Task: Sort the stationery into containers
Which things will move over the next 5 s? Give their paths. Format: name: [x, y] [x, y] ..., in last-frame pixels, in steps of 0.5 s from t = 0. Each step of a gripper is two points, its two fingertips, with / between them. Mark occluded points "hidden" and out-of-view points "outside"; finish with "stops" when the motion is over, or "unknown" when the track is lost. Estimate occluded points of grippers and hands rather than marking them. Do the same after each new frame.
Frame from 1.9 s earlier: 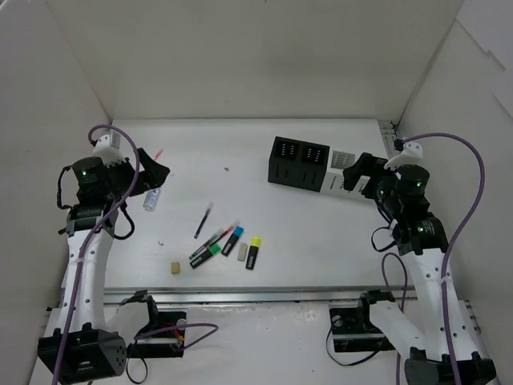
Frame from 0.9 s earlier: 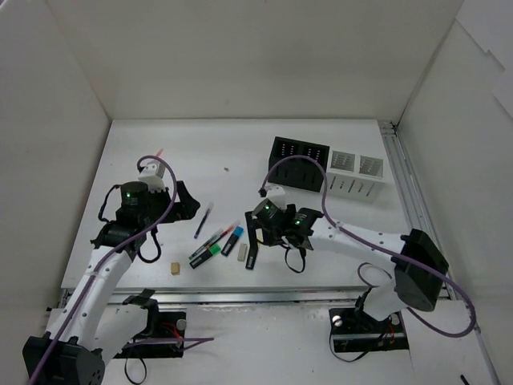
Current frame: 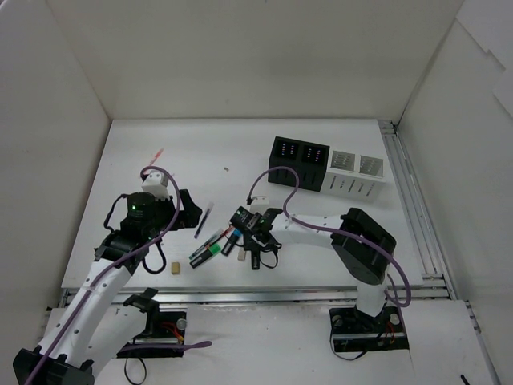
yellow-capped highlighter: [256, 253] [268, 230] hidden hidden hidden hidden hidden hidden [363, 169] stops
blue-capped highlighter: [232, 241] [232, 241] [232, 241] [232, 241] [232, 241] [232, 241] [232, 241] [235, 241] [244, 216] [254, 203] [263, 196]
robot's left gripper: [174, 211]/[200, 210] [181, 214]/[207, 215] [202, 215]/[226, 220] [216, 223]/[238, 232] [221, 232]/[243, 243] [227, 241]/[243, 249] [227, 240]/[237, 245] [233, 245]/[237, 247] [238, 221]/[242, 224] [247, 209]/[251, 212] [248, 205]/[255, 210]
robot's right gripper: [253, 247]/[259, 247] [266, 223]/[271, 222] [362, 142]/[368, 143] [373, 145]/[379, 146] [363, 146]/[391, 153] [349, 141]/[379, 147] [340, 149]/[370, 154] [340, 155]/[371, 159] [315, 171]/[342, 172] [253, 193]/[274, 191] [250, 189]/[252, 189]

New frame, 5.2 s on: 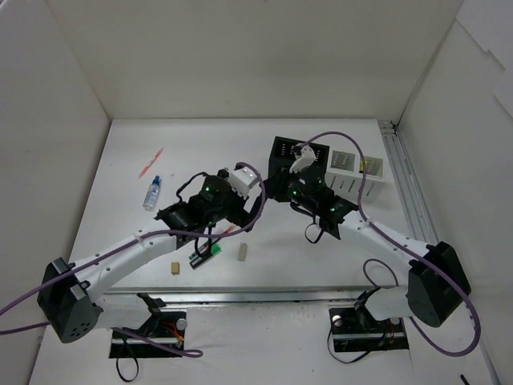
blue-capped highlighter: [268, 192] [316, 167] hidden [370, 167] hidden hidden hidden hidden hidden hidden hidden
green-capped highlighter: [205, 256] [205, 256] [205, 256] [205, 256] [205, 256] [208, 257] [218, 252] [227, 230] [235, 212] [240, 207] hidden
robot's left gripper: [238, 195]/[260, 213] [203, 220]/[229, 230] [197, 240]/[223, 247] [196, 255]/[222, 259] [196, 255]/[222, 259] [202, 257]/[220, 259] [218, 261]/[222, 262] [224, 230]/[228, 231] [233, 211]/[237, 214] [235, 210]/[239, 213] [235, 207]/[245, 213]
robot's right gripper: [262, 184]/[264, 184] [362, 148]/[365, 149] [385, 153]/[388, 154] [382, 154]/[386, 155] [370, 153]/[394, 162] [365, 149]/[393, 159] [366, 153]/[395, 164] [296, 182]/[319, 183] [240, 198]/[259, 196] [227, 201]/[240, 201] [228, 199]/[230, 199]

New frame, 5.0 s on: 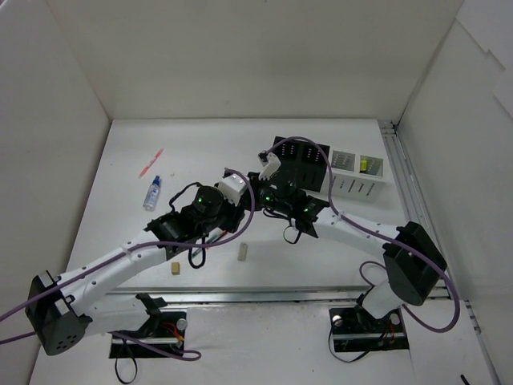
dark purple pen: hidden hidden [204, 221] [204, 221] [204, 221] [205, 217] [206, 214] [235, 174] [274, 192] [300, 225] [305, 220]
robot's left gripper: [236, 208]/[243, 213] [203, 188]/[231, 198] [178, 194]/[205, 196] [179, 201]/[205, 202] [187, 213]/[209, 214] [202, 213]/[210, 214] [211, 208]/[212, 208] [250, 148]/[250, 148] [281, 184]/[282, 184] [281, 183]/[281, 183] [227, 197]/[250, 214]
robot's right gripper: [228, 199]/[230, 199] [287, 168]/[290, 168] [387, 145]/[390, 146] [376, 151]/[379, 152] [368, 143]/[394, 152] [374, 144]/[402, 155] [364, 156]/[391, 166] [341, 166]/[367, 170] [283, 172]/[301, 167] [272, 175]/[289, 170] [287, 214]/[312, 208]

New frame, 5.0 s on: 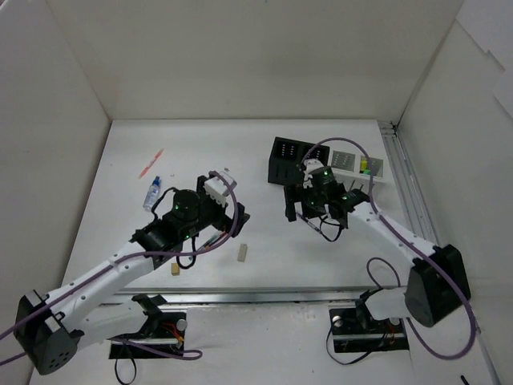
dark purple pen: [305, 220] [305, 220] [303, 222] [313, 161] [345, 150] [340, 160] hidden [341, 161] stops
red pen: [223, 235] [223, 235] [223, 235] [223, 235] [223, 235] [223, 235] [223, 235] [223, 235] [225, 236] [234, 218] [244, 206]
robot's left gripper: [227, 197]/[250, 215] [204, 217]/[230, 228] [199, 218]/[226, 227] [196, 218]/[223, 227] [189, 215]/[216, 221] [193, 223]/[218, 229] [219, 218]/[241, 229] [236, 225]/[242, 230] [237, 226]/[238, 227] [245, 208]/[246, 209] [253, 183]/[254, 184]
robot's right gripper: [287, 214]/[312, 208] [294, 219]/[312, 212] [301, 221]/[302, 221] [311, 156]/[312, 155] [350, 133]/[351, 133] [341, 157]/[350, 158] [337, 149]/[366, 154] [345, 170]/[373, 177] [349, 173]/[378, 181] [328, 178]/[354, 178] [275, 201]/[292, 186]

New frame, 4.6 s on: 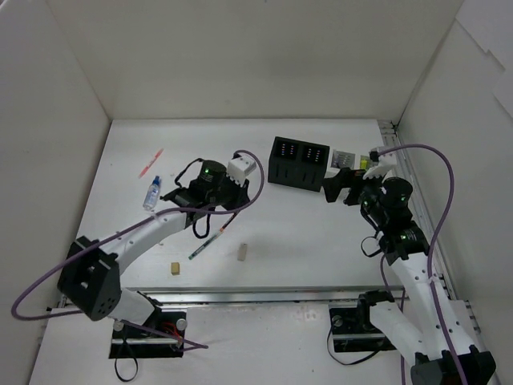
red pen: [236, 213] [246, 204] [252, 199] [265, 188] [300, 165] [337, 156] [336, 159] stops
teal green pen: [206, 245] [206, 245] [206, 245] [206, 245] [206, 245] [206, 245] [206, 245] [209, 244] [218, 237] [230, 224] [240, 217]
robot's left gripper: [249, 200]/[250, 201] [253, 183]/[254, 184] [256, 184]/[257, 185] [243, 176]/[261, 192] [201, 188]/[229, 193] [185, 224]/[213, 224] [191, 233]/[217, 235] [206, 240]/[216, 242] [220, 238]/[220, 238] [242, 209]/[242, 209] [248, 209]/[248, 209]
robot's right gripper: [321, 180]/[347, 178] [268, 204]/[284, 187] [240, 207]/[249, 192] [245, 193]/[245, 192] [315, 140]/[316, 140] [337, 137]/[338, 137] [332, 145]/[350, 142] [337, 135]/[365, 133] [334, 151]/[362, 153] [271, 192]/[290, 189] [242, 201]/[258, 200]

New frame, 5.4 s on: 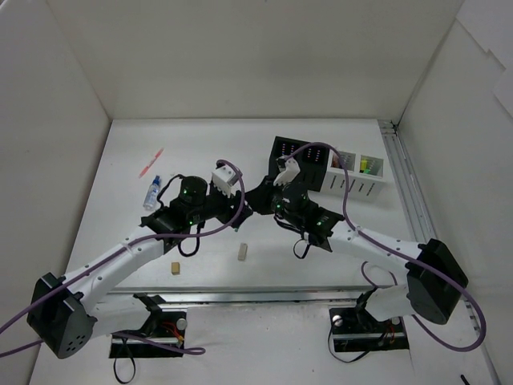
teal green pen: [244, 212] [314, 158] [344, 146] [341, 157] [341, 158] [341, 158] [341, 158] [341, 158] [341, 158] [341, 158] hidden
slim orange-pink pen: [151, 163] [151, 163] hidden [151, 163] [151, 163] [156, 163] [179, 165] [223, 164] [244, 170] hidden [309, 147]
robot's left gripper: [241, 202]/[253, 211] [187, 176]/[214, 178] [145, 167]/[169, 159] [130, 135]/[154, 136] [144, 165]/[161, 166] [152, 171]/[152, 171] [170, 162]/[171, 162] [221, 168]/[221, 168] [242, 183]/[243, 183] [230, 177]/[250, 194] [159, 174]/[187, 176]
robot's right gripper: [245, 195]/[246, 195] [317, 144]/[319, 144] [354, 131]/[355, 132] [330, 139]/[356, 141] [333, 128]/[362, 129] [333, 140]/[362, 142] [306, 145]/[332, 144] [247, 168]/[268, 163] [240, 165]/[255, 164] [254, 154]/[255, 154] [309, 130]/[310, 130]

